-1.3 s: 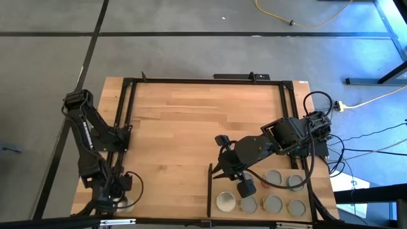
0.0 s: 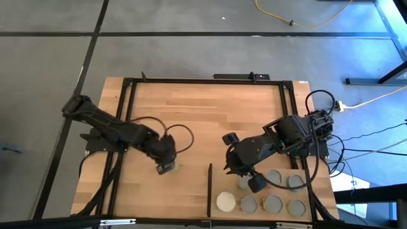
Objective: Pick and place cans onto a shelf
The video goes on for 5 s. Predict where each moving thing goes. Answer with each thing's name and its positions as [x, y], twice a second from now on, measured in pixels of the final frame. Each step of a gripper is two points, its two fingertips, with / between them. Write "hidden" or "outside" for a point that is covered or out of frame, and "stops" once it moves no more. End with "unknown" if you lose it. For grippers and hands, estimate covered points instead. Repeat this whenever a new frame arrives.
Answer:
silver-topped can: [170, 165] [173, 166] [176, 167] [178, 168] [178, 168] [178, 168] [178, 168] [178, 168] [178, 168] [177, 168] [181, 168]
robot's left gripper: [165, 158]/[165, 158] [175, 157]/[175, 157] [174, 159]/[175, 161] [171, 144]/[171, 145] [154, 137]/[155, 139] [148, 133]/[149, 135] stops
robot's right gripper: [227, 174]/[224, 170] [232, 172]/[229, 168] [231, 171]/[229, 168] [218, 154]/[217, 150] [188, 153]/[188, 149] [179, 160]/[179, 157] [176, 160]/[176, 157] [178, 160]/[178, 157] [178, 162]/[178, 159] stops

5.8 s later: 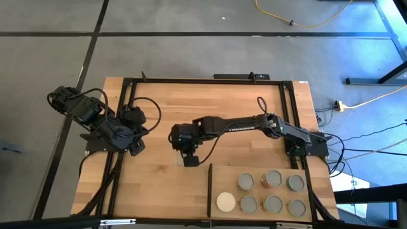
silver-topped can: [183, 158] [190, 149] [218, 155] [226, 173] [225, 179] stops
robot's left gripper: [148, 131]/[149, 133] [148, 131]/[149, 132] [148, 130]/[149, 132] [148, 131]/[149, 133] [147, 133]/[148, 135] [147, 133]/[148, 135] [147, 133]/[148, 135] [147, 133]/[148, 135] [148, 132]/[148, 134] [138, 121]/[138, 121] [125, 111]/[125, 111]
robot's right gripper: [181, 151]/[181, 151] [189, 140]/[189, 140] [217, 145]/[217, 145] [224, 165]/[224, 165] [222, 172]/[222, 172] [223, 171]/[222, 170] [223, 171]/[222, 170] [222, 172]/[221, 170] [222, 169]/[221, 167] [221, 146]/[220, 146] [226, 136]/[226, 135]

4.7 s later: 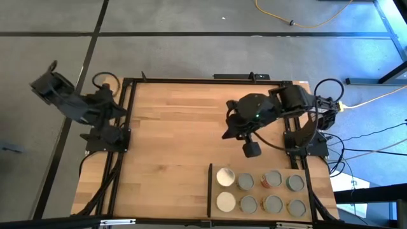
robot's left gripper: [130, 114]/[131, 114] [120, 108]/[120, 108] [117, 103]/[117, 103] [120, 105]/[120, 105] [128, 120]/[128, 120] [138, 141]/[138, 141] [139, 151]/[139, 151] [138, 153]/[138, 153] [138, 158]/[138, 158] [143, 165]/[143, 165] [141, 169]/[141, 169]
robot's right gripper: [223, 139]/[223, 139] [230, 128]/[230, 128] [262, 107]/[262, 107] [278, 108]/[278, 108] [261, 123]/[261, 123] [253, 131]/[253, 131] [250, 136]/[250, 136] [251, 139]/[251, 138] stops

